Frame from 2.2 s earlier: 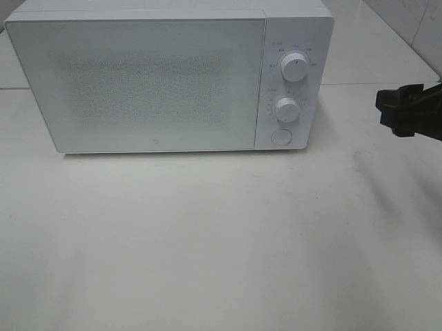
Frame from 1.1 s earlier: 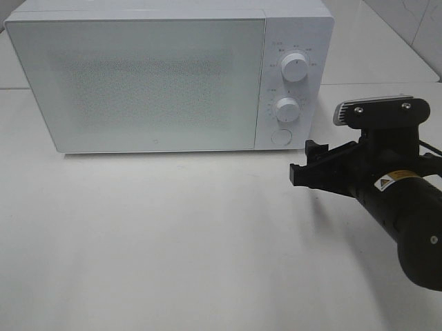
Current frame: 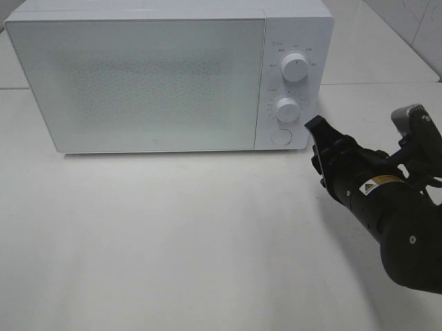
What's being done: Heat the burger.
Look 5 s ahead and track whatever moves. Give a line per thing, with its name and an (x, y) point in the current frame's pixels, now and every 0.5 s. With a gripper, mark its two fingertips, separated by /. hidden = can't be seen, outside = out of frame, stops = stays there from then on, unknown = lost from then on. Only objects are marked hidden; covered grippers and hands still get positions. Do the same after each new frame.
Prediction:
white microwave door: (143, 85) (143, 85) (143, 85) (143, 85) (143, 85) (143, 85) (143, 85) (143, 87) (142, 92) (112, 130) (95, 143)
right gripper: (323, 159)/(327, 162) (317, 162)/(318, 167) (308, 161)/(309, 166) (288, 155)/(289, 160) (286, 141)/(286, 146) (278, 136)/(279, 141) (278, 136)/(279, 140) (278, 134)/(278, 139) stops

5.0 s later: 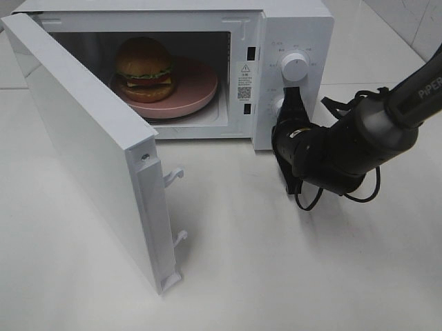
right gripper: (278, 131)/(279, 136) (281, 134)/(282, 139) (277, 140)/(279, 144) (277, 154)/(282, 156) (292, 158)/(297, 173) (314, 146)/(314, 185) (301, 122)/(319, 177) (283, 114)/(299, 178) (254, 104)/(267, 166) (219, 92)/(228, 149) (202, 88)/(209, 142)

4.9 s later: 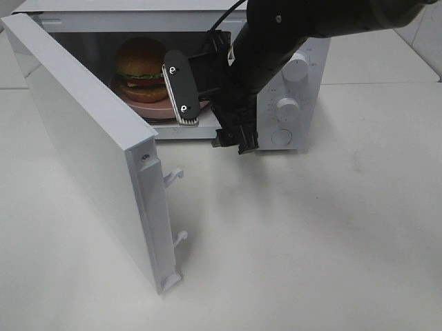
burger: (144, 70) (144, 70) (144, 70) (144, 70) (147, 69) (155, 67) (152, 74) (147, 77) (143, 78) (143, 85) (157, 93)
pink plate: (164, 88) (164, 88) (164, 88) (164, 88) (166, 88) (173, 88) (171, 94) (169, 95) (167, 94) (169, 102) (184, 111)
right gripper: (205, 89)/(213, 143) (190, 84)/(195, 134) (180, 83)/(184, 134) (180, 87)/(184, 127) (180, 93)/(183, 121) (181, 109)/(182, 117) (180, 115)/(182, 123) (181, 118)/(183, 126) (185, 119)/(188, 128) (191, 128)/(194, 137) (209, 140)/(212, 149)

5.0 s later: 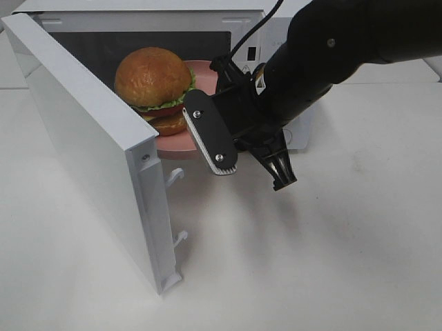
burger: (155, 92) (185, 101) (218, 104) (253, 111) (295, 121) (348, 135) (400, 162) (441, 174) hidden hidden hidden
pink plate: (182, 110) (210, 122) (242, 129) (280, 142) (326, 158) (383, 178) (434, 207) (441, 219) hidden hidden hidden
right gripper: (207, 139)/(210, 148) (239, 153)/(242, 163) (273, 165)/(277, 175) (312, 188)/(318, 202) (358, 212)/(364, 228) (405, 232)/(412, 250) outside outside outside outside outside

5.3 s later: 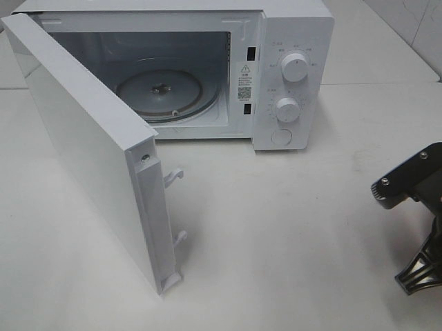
right gripper: (441, 262)/(441, 279) (439, 259)/(430, 288) (441, 259)/(430, 288) (441, 238)/(427, 265) (441, 224)/(418, 252) (441, 224)/(425, 254) outside outside outside outside outside

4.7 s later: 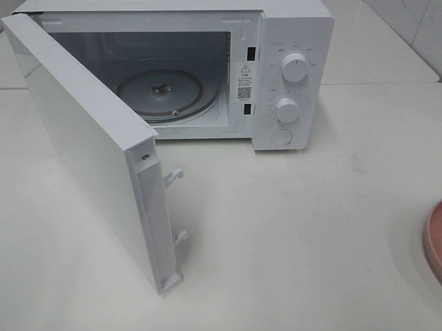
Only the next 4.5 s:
white microwave door: (95, 143) (95, 143) (95, 143) (95, 143) (95, 143) (95, 143) (95, 143) (95, 143) (96, 142) (115, 127)
left gripper: outside outside outside outside outside outside outside (5, 108)/(8, 115) (33, 108)/(36, 116) (63, 105)/(66, 113)

